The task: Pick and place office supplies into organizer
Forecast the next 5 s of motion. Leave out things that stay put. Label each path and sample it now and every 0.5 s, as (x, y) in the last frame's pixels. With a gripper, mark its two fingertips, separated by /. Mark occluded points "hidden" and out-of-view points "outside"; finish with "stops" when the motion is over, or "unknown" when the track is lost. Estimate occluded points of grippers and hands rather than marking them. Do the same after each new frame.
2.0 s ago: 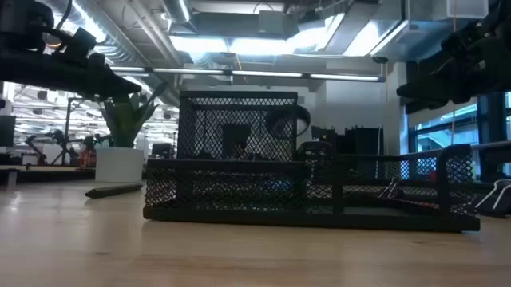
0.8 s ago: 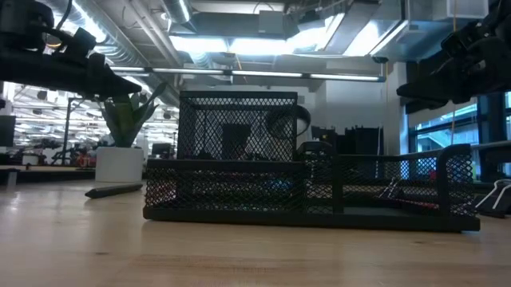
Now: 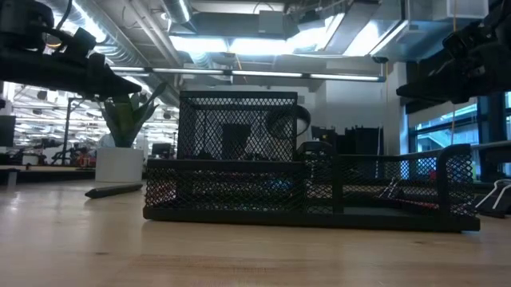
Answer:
robot's left gripper: (142, 89)/(142, 89) (142, 89)/(142, 89) (142, 89)/(142, 89) (142, 89)/(142, 89) (143, 77)/(145, 73) (145, 65)/(145, 55) (169, 53)/(168, 46) (185, 80)/(189, 75) (140, 105)/(149, 103) (116, 148)/(132, 152) (131, 174)/(148, 178)

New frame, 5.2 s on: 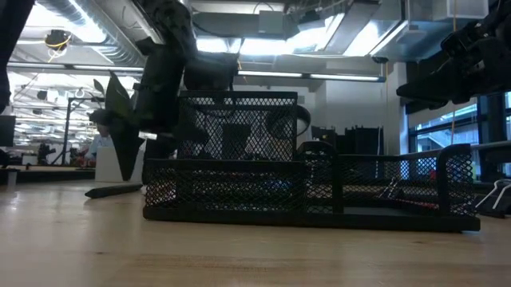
black pen: (115, 191) (115, 191) (110, 190) (96, 190) (89, 190) (86, 189) (85, 189) (86, 189) (88, 190) (83, 189) (82, 189)
robot's left gripper: (129, 180)/(146, 185) (130, 191)/(147, 195) (135, 194)/(143, 196) (140, 193)/(144, 194) (140, 186)/(142, 187) (150, 166)/(152, 166) (148, 116)/(149, 116) (101, 148)/(114, 151) (111, 186)/(127, 187) (105, 194)/(121, 197) (114, 193)/(121, 194)

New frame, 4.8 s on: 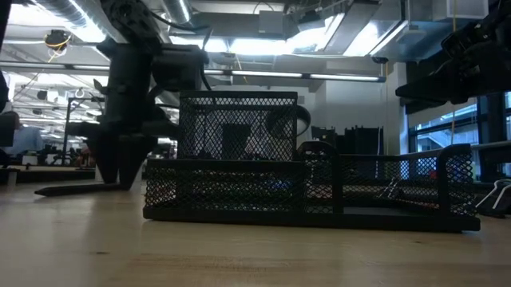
black pen: (83, 189) (81, 189) (103, 156) (173, 92) (261, 28) (285, 49) (283, 97) (281, 113) (272, 127) (263, 136) (247, 144)
robot's left gripper: (109, 194)/(121, 196) (115, 193)/(119, 193) (125, 167)/(128, 167) (226, 43)/(227, 40) (273, 4)/(274, 1) (294, 19)/(294, 15) (298, 62)/(299, 59) (295, 75)/(295, 73) (283, 94)/(284, 92) (284, 93)/(287, 86) (272, 11)/outside

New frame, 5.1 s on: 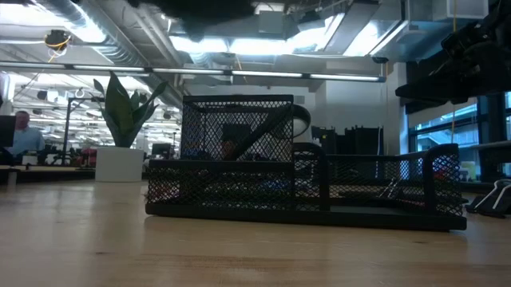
black pen: (244, 146) (244, 146) (244, 146) (244, 146) (244, 146) (255, 146) (285, 147) (302, 147) stops
black mesh desk organizer: (296, 172) (296, 172) (296, 172) (296, 172) (296, 172) (314, 172) (358, 171) (380, 171) stops
orange pencil: hidden hidden hidden hidden hidden hidden (88, 214) (101, 218) (102, 218) (92, 217) (88, 221)
robot's left gripper: (254, 10)/outside (23, 62)/(2, 49) outside outside outside outside outside outside outside outside outside
robot's right gripper: (400, 88)/(398, 89) (400, 88)/(398, 89) (400, 88)/(398, 89) (400, 88)/(398, 89) (400, 88)/(398, 89) (400, 88)/(398, 89) (400, 88)/(398, 89) (400, 88)/(398, 89) (400, 76)/(399, 79) (408, 51)/(404, 55) (392, 62)/(388, 66)

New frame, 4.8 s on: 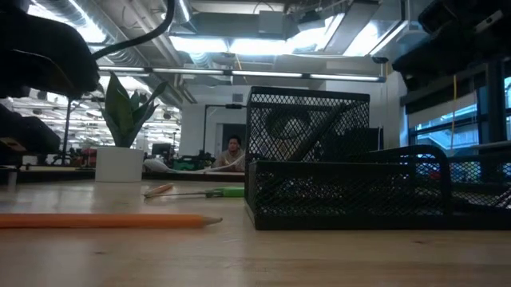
orange pencil: (84, 221) (95, 221) (107, 221) (111, 227) (100, 242) (100, 241) (101, 241) (103, 239) (106, 236) (109, 233) (109, 233)
robot's right gripper: (399, 58)/(394, 62) (384, 72)/(380, 76) (373, 51)/(370, 55) (323, 15)/(321, 20) outside outside outside (198, 5)/(206, 32) (187, 100)/(203, 123) (206, 119)/(227, 148) (243, 229)/(251, 223)

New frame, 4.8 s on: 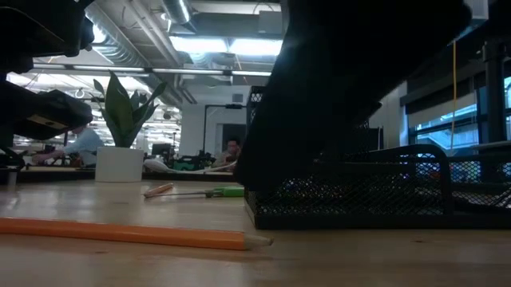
orange pencil: (109, 233) (109, 233) (110, 233) (111, 233) (112, 233) (113, 223) (116, 198) (116, 198) (116, 198) (116, 198) (111, 201)
robot's right gripper: (234, 174)/(244, 179) (245, 246)/(252, 237) (256, 253)/(261, 242) (268, 263)/(271, 251) (274, 266)/(276, 253) (278, 266)/(279, 257) (281, 261)/(281, 261) (281, 261)/(281, 261) (281, 261)/(281, 261) (281, 261)/(281, 261) (273, 258)/(273, 258)

